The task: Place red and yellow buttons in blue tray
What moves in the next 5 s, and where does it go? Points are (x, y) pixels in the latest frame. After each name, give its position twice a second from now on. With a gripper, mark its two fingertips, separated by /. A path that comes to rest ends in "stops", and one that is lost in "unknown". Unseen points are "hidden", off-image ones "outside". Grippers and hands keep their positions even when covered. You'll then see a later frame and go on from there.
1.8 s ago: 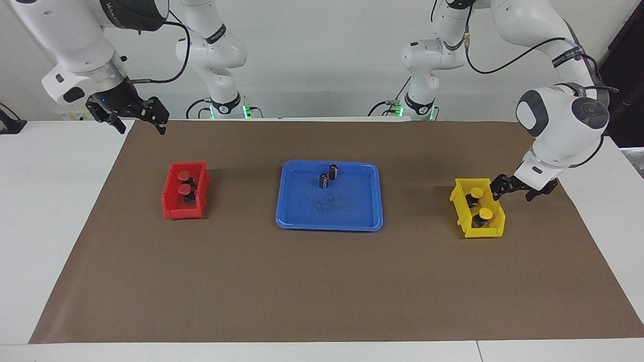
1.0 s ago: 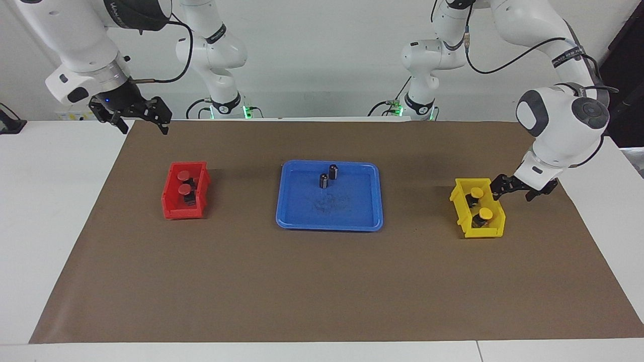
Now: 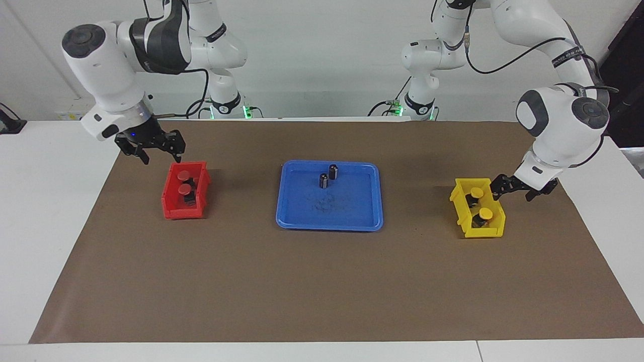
red push button: (187, 193) (187, 193) (187, 193) (187, 193) (187, 193) (187, 193) (184, 188) (192, 184) (271, 192) (306, 202) (324, 208)
robot's left gripper: (497, 199)/(528, 199) (497, 199)/(528, 199) (497, 199)/(528, 199) (496, 199)/(527, 199) (477, 200)/(509, 203) (489, 207)/(518, 204) (488, 209)/(517, 205) (485, 210)/(512, 207) (479, 220)/(502, 217) (476, 219)/(498, 217) (476, 218)/(495, 216)
robot's right gripper: (148, 162)/(178, 161) (166, 186)/(189, 185) (166, 191)/(188, 189) (171, 192)/(193, 190) (173, 192)/(193, 190) (176, 192)/(192, 191) (175, 190)/(188, 189) (180, 179)/(194, 177) (264, 188)/(278, 188) (313, 208)/(326, 209) (317, 205)/(329, 206)

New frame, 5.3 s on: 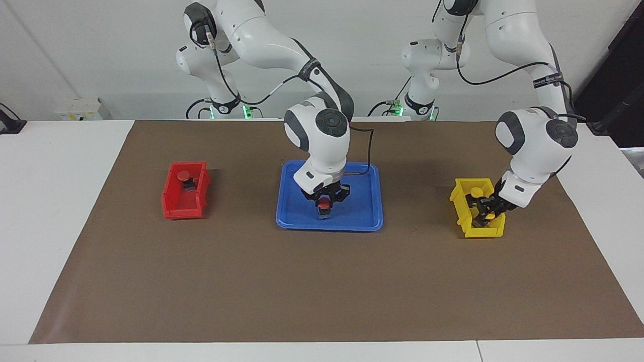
yellow push button: (484, 218) (508, 207) (425, 213) (366, 220) (353, 215) (348, 215) stops
robot's left gripper: (483, 218)/(495, 217) (511, 204)/(525, 202) (427, 210)/(441, 209) (359, 219)/(372, 217) (345, 215)/(358, 213) (342, 213)/(355, 211) (336, 214)/(361, 210) (400, 192)/(431, 190) (479, 202)/(510, 202) (482, 203)/(502, 203) (471, 198)/(491, 198)
robot's right gripper: (317, 205)/(330, 206) (314, 205)/(335, 206) (229, 185)/(255, 185) (174, 169)/(198, 167) (173, 174)/(195, 172) (170, 178)/(190, 175) (172, 178)/(192, 175) (175, 177)/(193, 174) stops

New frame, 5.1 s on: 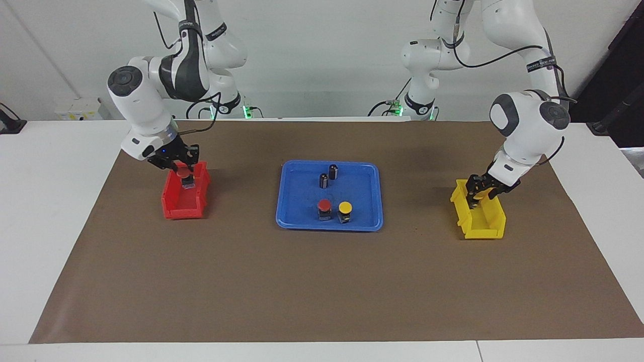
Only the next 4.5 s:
red push button: (185, 177) (260, 186) (293, 205) stops
yellow push button: (475, 198) (475, 198) (482, 197) (448, 200) (382, 212) (360, 209) stops
robot's left gripper: (471, 198)/(490, 198) (467, 199)/(486, 199) (478, 197)/(490, 197) (440, 199)/(453, 198) (373, 211)/(386, 211) (353, 211)/(365, 210) (355, 211)/(367, 210) (353, 212)/(374, 210) (375, 203)/(399, 200) (451, 177)/(484, 177)
robot's right gripper: (177, 173)/(190, 171) (247, 179)/(260, 178) (289, 200)/(302, 199) (288, 202)/(300, 201) (289, 200)/(301, 200) (283, 200)/(306, 199) (254, 193)/(285, 195) (198, 167)/(231, 170) (121, 131)/(157, 133) (110, 125)/(147, 126)

